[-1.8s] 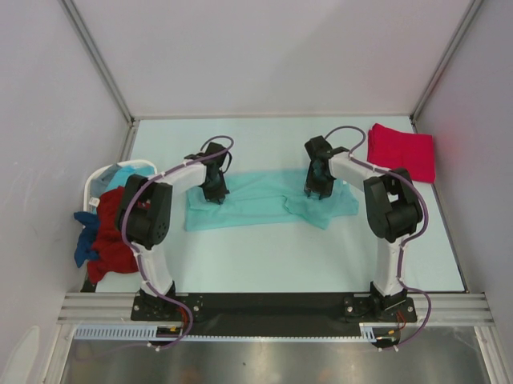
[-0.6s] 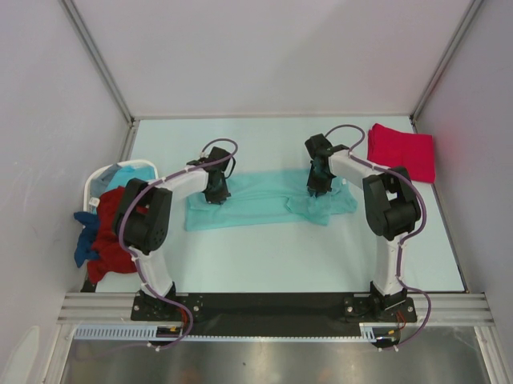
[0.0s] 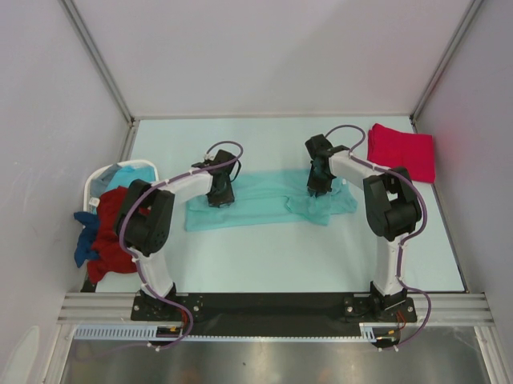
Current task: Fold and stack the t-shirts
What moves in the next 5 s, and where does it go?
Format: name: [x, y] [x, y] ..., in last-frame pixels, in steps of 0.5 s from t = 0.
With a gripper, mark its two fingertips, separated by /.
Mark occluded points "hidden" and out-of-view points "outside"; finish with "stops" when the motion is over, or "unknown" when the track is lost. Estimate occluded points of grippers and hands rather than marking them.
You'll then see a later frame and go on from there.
teal t-shirt: [271, 198] [271, 198] [273, 200] [273, 203] [274, 207] [277, 212] stops
robot's left gripper: [220, 206]/[228, 205] [223, 207]/[223, 207] [229, 211]/[229, 211] [239, 221]/[239, 221] [249, 237]/[249, 237] [278, 249]/[278, 249] [286, 247]/[286, 247] [286, 245]/[287, 245] [272, 212]/[297, 221] [237, 196]/[265, 200] [223, 197]/[250, 198]
robot's right gripper: [313, 195]/[315, 196] [314, 195]/[315, 196] [313, 194]/[315, 194] [311, 191]/[313, 191] [297, 171]/[298, 171] [283, 169]/[284, 170] [274, 169]/[275, 169] [272, 169]/[273, 169] [269, 160]/[290, 162] [289, 173]/[312, 174] [291, 171]/[308, 172]

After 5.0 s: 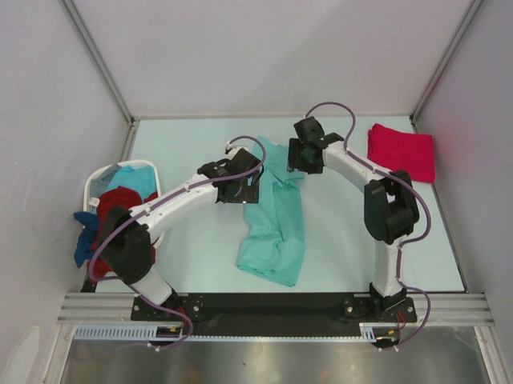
robot's left gripper: [223, 197]/[250, 198] [217, 197]/[244, 196] [215, 199]/[242, 199] [216, 203]/[242, 202] [216, 207]/[241, 207] [217, 208]/[242, 208] [212, 211]/[238, 210] [206, 226]/[232, 225] [223, 242]/[248, 245] [222, 256]/[248, 259] [223, 261]/[248, 264]
robot's right gripper: [291, 171]/[308, 172] [291, 163]/[304, 165] [290, 151]/[302, 153] [294, 156]/[298, 157] [296, 151]/[296, 151] [293, 147]/[298, 148] [297, 156]/[315, 158] [305, 224]/[324, 225] [291, 255]/[311, 254] [291, 272]/[310, 272] [297, 274]/[299, 274]

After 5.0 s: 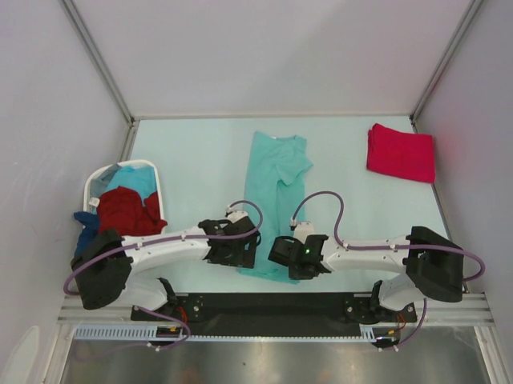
robot's left gripper: [223, 261]/[248, 264] [225, 265]/[250, 268] [226, 264]/[252, 269] [237, 213]/[265, 214] [234, 220]/[260, 220] [240, 222]/[261, 223] [251, 228]/[253, 228] [237, 216]/[255, 215] [252, 249]/[257, 250] [257, 262]/[262, 263] [258, 269]/[262, 270]
robot's right gripper: [297, 274]/[299, 274] [309, 279]/[309, 279] [309, 280]/[322, 281] [290, 226]/[303, 227] [298, 222]/[298, 222] [299, 222]/[299, 222] [301, 224]/[301, 224] [302, 217]/[302, 217] [306, 233]/[306, 233] stops

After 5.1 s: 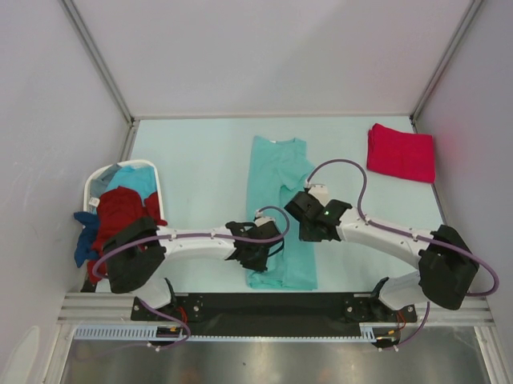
robot's left gripper: [258, 268]/[262, 269] [244, 219]/[263, 220] [244, 175]/[262, 173] [246, 157]/[261, 154] [243, 158]/[256, 154] [258, 152]/[270, 150] [260, 162]/[271, 159] [260, 161]/[270, 158] [259, 160]/[269, 157] [261, 159]/[262, 159] [260, 157]/[261, 157]
robot's right gripper: [307, 236]/[307, 236] [313, 220]/[313, 220] [297, 166]/[297, 166] [293, 157]/[293, 157] [294, 157]/[294, 157] [299, 148]/[299, 148] [300, 153]/[300, 153] [298, 151]/[298, 151] [297, 161]/[301, 162] [300, 161]/[300, 161] [297, 154]/[297, 154]

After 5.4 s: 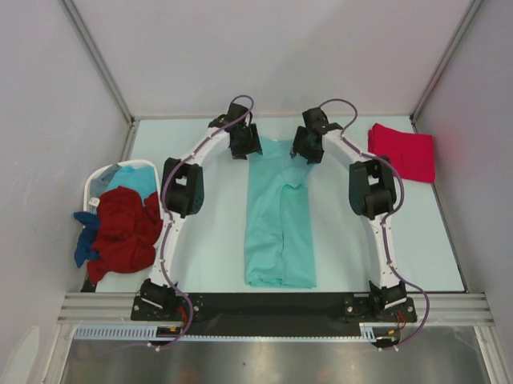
robot's left gripper: [247, 158]/[261, 154] [235, 157]/[254, 154] [227, 235]/[243, 236] [229, 263]/[248, 266] [234, 273]/[252, 277] [238, 276]/[257, 281] [239, 264]/[258, 268] [238, 264]/[257, 269] [243, 268]/[261, 272] [245, 273]/[263, 277] [240, 274]/[256, 276]
robot's right gripper: [294, 157]/[308, 162] [295, 161]/[315, 166] [304, 245]/[311, 245] [308, 272]/[321, 274] [314, 282]/[326, 284] [310, 281]/[322, 283] [304, 275]/[316, 277] [305, 278]/[317, 280] [304, 281]/[315, 282] [305, 279]/[317, 280] [308, 278]/[319, 279]

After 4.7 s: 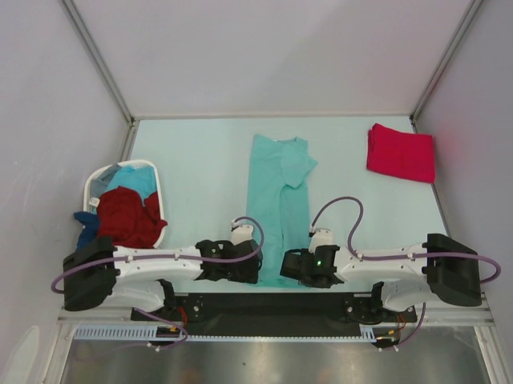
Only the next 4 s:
teal t-shirt: [280, 214] [280, 214] [280, 214] [280, 214] [280, 211] [280, 203] [280, 196] [279, 191] [279, 187]
robot's left gripper: [239, 273]/[257, 276] [240, 275]/[255, 277] [245, 275]/[256, 277] [251, 276]/[251, 276] [253, 271]/[253, 271] [258, 254]/[258, 254] [253, 235]/[253, 235] [254, 212]/[254, 212] [258, 199]/[258, 199]
robot's right gripper: [306, 278]/[318, 279] [309, 278]/[320, 279] [311, 278]/[316, 278] [313, 277]/[313, 277] [314, 276]/[314, 276] [312, 261]/[312, 261] [314, 238]/[314, 238] [309, 213]/[309, 213] [308, 198]/[308, 198]

